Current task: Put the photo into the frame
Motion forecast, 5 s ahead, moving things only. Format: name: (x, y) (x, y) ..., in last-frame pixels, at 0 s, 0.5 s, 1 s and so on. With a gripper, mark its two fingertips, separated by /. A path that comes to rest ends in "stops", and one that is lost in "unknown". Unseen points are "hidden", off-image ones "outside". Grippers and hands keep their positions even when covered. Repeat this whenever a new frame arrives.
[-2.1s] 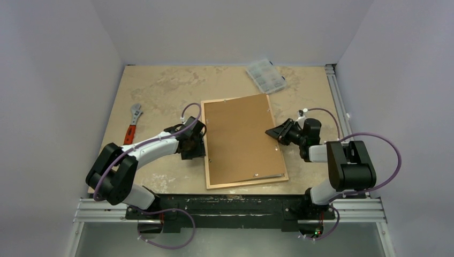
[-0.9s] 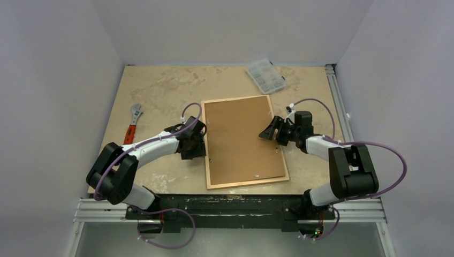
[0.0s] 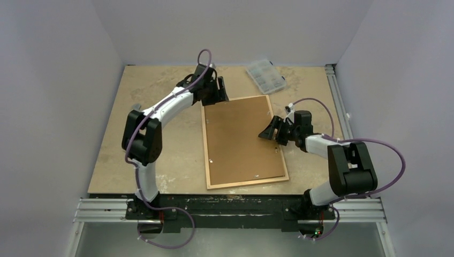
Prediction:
robot's left gripper: (216, 102)/(227, 100) (222, 97)/(232, 94) (226, 99)/(235, 95) (223, 103)/(233, 100) (218, 102)/(228, 98) (226, 98)/(236, 94) (228, 100)/(238, 96) (219, 102)/(228, 97) (221, 100)/(231, 95) (228, 102)/(238, 98) (222, 90)/(234, 87)

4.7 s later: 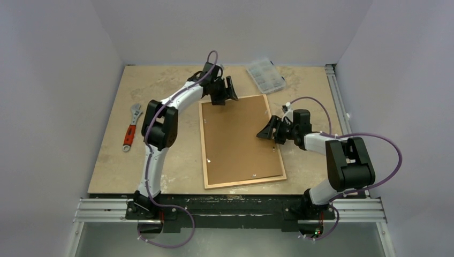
wooden picture frame: (239, 141) (240, 141) (240, 141) (240, 141) (239, 141) (236, 142) (235, 142) (235, 142) (233, 142) (231, 142) (229, 142)
brown backing board: (239, 141) (240, 141) (240, 141) (240, 141) (239, 141) (236, 142) (235, 142) (235, 142) (233, 142) (231, 142) (229, 142)
robot's left gripper: (227, 102)/(237, 99) (215, 92)/(227, 89) (194, 135)/(209, 132) (195, 162)/(207, 156) (202, 161)/(214, 156) (198, 161)/(209, 157) (197, 161)/(205, 158) (198, 161)/(205, 159) (196, 160)/(197, 160) (191, 162)/(201, 159) (189, 161)/(205, 156)
robot's right gripper: (257, 135)/(265, 138) (258, 134)/(270, 139) (265, 133)/(281, 138) (267, 141)/(284, 146) (259, 146)/(276, 149) (256, 150)/(272, 152) (255, 150)/(271, 152) (255, 150)/(271, 152) (253, 151)/(269, 152) (252, 151)/(268, 153) (250, 153)/(265, 153)

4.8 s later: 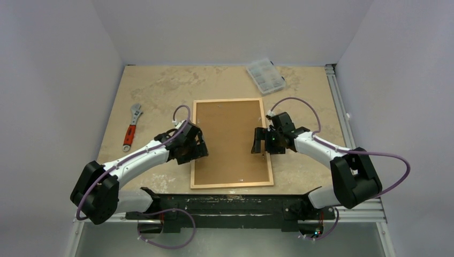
robot's left gripper: (191, 160)/(206, 155) (181, 165)/(197, 159) (178, 167)/(194, 161) (176, 166)/(192, 159) (177, 161)/(191, 153) (190, 154)/(203, 148) (192, 164)/(208, 158) (191, 157)/(207, 151) (192, 157)/(208, 151) (192, 156)/(208, 150) (191, 154)/(205, 146)
robot's right gripper: (252, 152)/(267, 153) (248, 155)/(264, 155) (256, 155)/(263, 155) (260, 154)/(261, 154) (247, 155)/(262, 155) (246, 150)/(262, 150) (254, 155)/(273, 156) (258, 136)/(274, 138) (260, 124)/(272, 126) (268, 124)/(269, 124) (260, 126)/(274, 128)

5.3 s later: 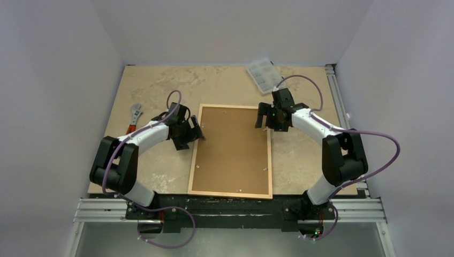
robot's left gripper: (190, 147)/(204, 139) (191, 133)/(205, 127) (194, 127)/(204, 125) (199, 126)/(201, 125) (196, 130)/(206, 127) (190, 153)/(203, 147) (197, 151)/(210, 145) (213, 125)/(226, 121) (191, 146)/(206, 142) (187, 172)/(198, 165) (193, 165)/(199, 161)
robot's right gripper: (257, 126)/(273, 129) (258, 139)/(274, 142) (258, 139)/(274, 142) (258, 139)/(274, 142) (259, 140)/(275, 143) (262, 146)/(279, 149) (254, 164)/(271, 164) (244, 185)/(260, 183) (231, 179)/(244, 176) (230, 171)/(243, 171) (235, 160)/(247, 161)

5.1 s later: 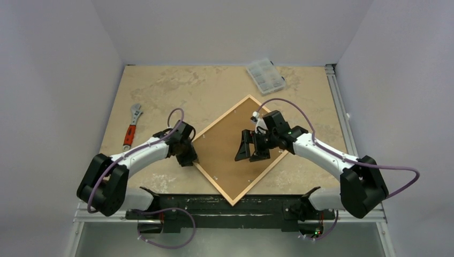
wooden picture frame: (241, 148) (244, 145) (244, 145) (244, 146) (243, 148) (242, 150) (242, 150) (241, 150) (237, 149) (234, 148) (231, 149)
brown backing board: (241, 148) (244, 145) (244, 145) (244, 146) (243, 148) (242, 150) (242, 150) (241, 150) (237, 149) (234, 148) (231, 149)
robot's left gripper: (194, 164)/(197, 162) (192, 145)/(196, 144) (183, 155)/(200, 150) (192, 163)/(206, 155) (194, 151)/(209, 144) (187, 155)/(202, 151) (192, 158)/(202, 155) (195, 158)/(195, 158) (192, 161)/(206, 156) (185, 164)/(199, 157) (179, 167)/(193, 160)
robot's right gripper: (236, 159)/(249, 160) (260, 140)/(278, 143) (288, 132)/(306, 141) (278, 131)/(293, 139) (278, 149)/(292, 157) (277, 143)/(292, 152) (277, 144)/(292, 152) (277, 144)/(291, 152) (277, 145)/(292, 153) (268, 148)/(283, 154) (266, 143)/(283, 148)

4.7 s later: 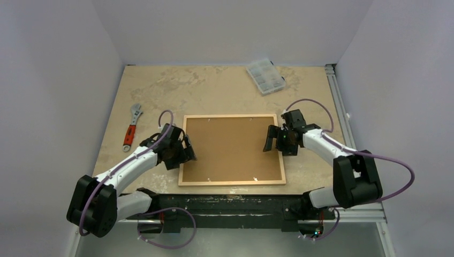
wooden picture frame: (231, 149) (231, 149) (231, 149) (230, 149) (229, 148) (226, 148) (224, 148) (224, 148) (225, 146) (224, 139) (223, 134)
brown backing board: (231, 149) (231, 149) (231, 149) (230, 149) (229, 148) (226, 148) (224, 148) (224, 148) (225, 146) (224, 139) (223, 134)
robot's left gripper: (180, 165)/(195, 159) (178, 168)/(193, 161) (178, 168)/(193, 161) (179, 168)/(193, 162) (179, 168)/(193, 161) (171, 170)/(187, 164) (169, 158)/(188, 152) (184, 152)/(201, 151) (204, 156)/(220, 164) (225, 160)/(240, 177) (231, 161)/(243, 177)
robot's right gripper: (265, 150)/(281, 154) (265, 137)/(281, 142) (270, 136)/(279, 139) (275, 137)/(276, 138) (266, 138)/(282, 143) (262, 144)/(277, 150) (259, 144)/(274, 149) (267, 159)/(279, 163) (272, 163)/(273, 164) (271, 153)/(272, 153) (270, 149)/(271, 149)

